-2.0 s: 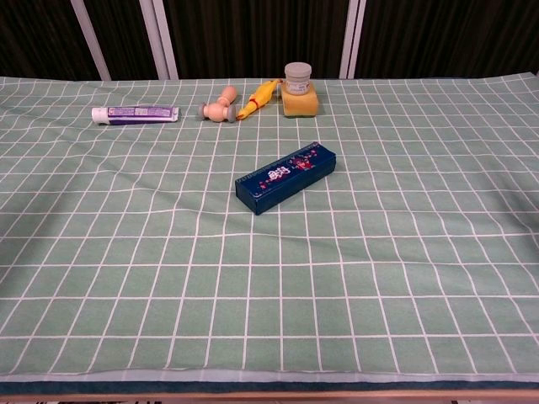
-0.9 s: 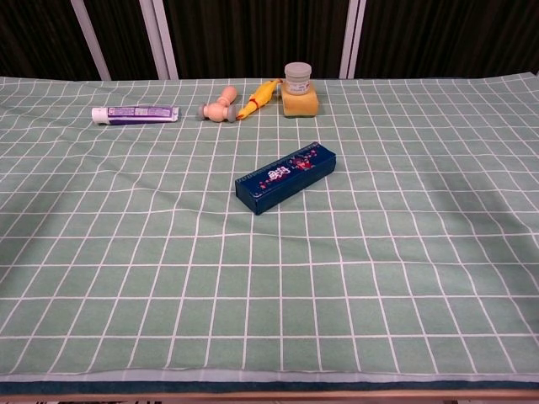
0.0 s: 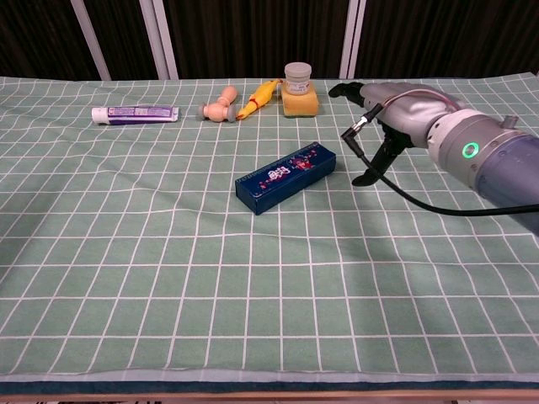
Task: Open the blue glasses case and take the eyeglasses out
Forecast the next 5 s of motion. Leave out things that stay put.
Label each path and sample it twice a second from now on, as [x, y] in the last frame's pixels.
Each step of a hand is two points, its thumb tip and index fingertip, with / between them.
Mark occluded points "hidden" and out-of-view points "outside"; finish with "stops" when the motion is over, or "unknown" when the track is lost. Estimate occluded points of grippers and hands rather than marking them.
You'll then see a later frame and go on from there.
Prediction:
right robot hand: [353, 183]/[329, 93] [310, 200]/[289, 117] [265, 194]/[250, 112] [252, 181]/[243, 103] [232, 182]/[227, 110] [265, 188]/[257, 136] [265, 189]/[254, 147] [260, 189]/[247, 154] [260, 186]/[246, 157] [268, 181]/[253, 152] [265, 155]/[252, 116]

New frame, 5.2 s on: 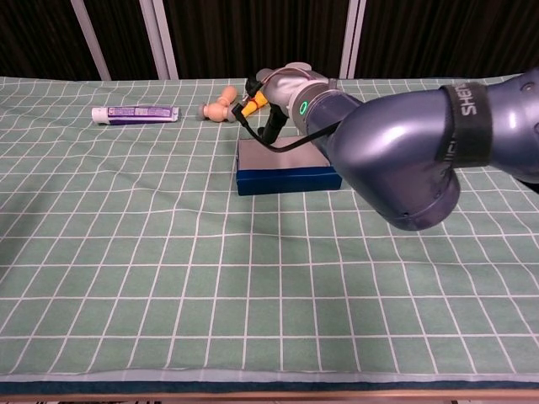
blue glasses case: [288, 165] [289, 166] [282, 170] [272, 183] [307, 194] [370, 194] [393, 197] [420, 199] [458, 204] [470, 204] [470, 204]
round wire-frame eyeglasses: hidden hidden hidden hidden hidden hidden [416, 193] [437, 192] [464, 187] [468, 183] [468, 183]
right robot hand: [260, 139]/[249, 93] [264, 173]/[252, 128] [271, 208]/[261, 166] [272, 226]/[260, 189] [333, 231]/[316, 203] [407, 237]/[387, 200] [441, 251]/[418, 204] [488, 243]/[462, 205] [534, 220]/[511, 195] [518, 185]/[502, 165] [483, 160]/[476, 141]

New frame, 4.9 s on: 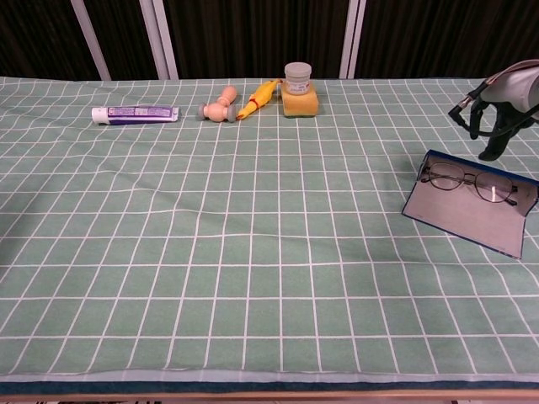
blue glasses case: [470, 204] [470, 204] [468, 209] [466, 221] [467, 224] [466, 225] [463, 226] [429, 210] [392, 195] [372, 189] [364, 183]
round wire-frame eyeglasses: [468, 183] [468, 183] [461, 187] [454, 199] [455, 201] [453, 202] [450, 201] [416, 184] [380, 170] [363, 166] [358, 166]
right robot hand: [482, 157]/[473, 137] [489, 170]/[486, 157] [476, 178]/[472, 168] [472, 185]/[466, 179] [481, 189]/[476, 184] [477, 191]/[473, 185] [473, 190]/[469, 184] [437, 169]/[432, 164] [401, 155]/[396, 149] [382, 152]/[379, 143] [376, 148]/[374, 137]

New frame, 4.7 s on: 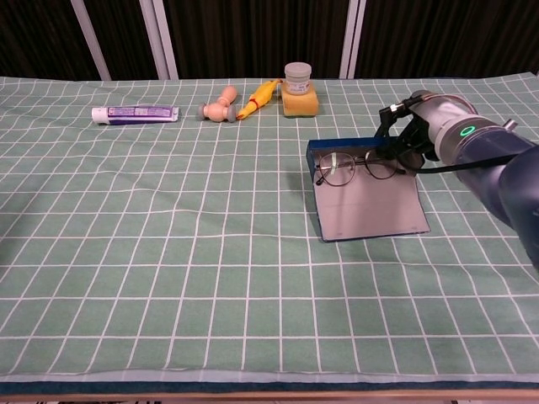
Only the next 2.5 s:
blue glasses case: [367, 189] [361, 179] [354, 178] [345, 176] [327, 163] [317, 155]
round wire-frame eyeglasses: [360, 167] [356, 166] [360, 190] [372, 224] [376, 237] [376, 237]
right robot hand: [378, 152]/[376, 142] [374, 146]/[373, 134] [366, 142]/[367, 131] [357, 140]/[357, 129] [338, 128]/[342, 118] [335, 133]/[346, 90]

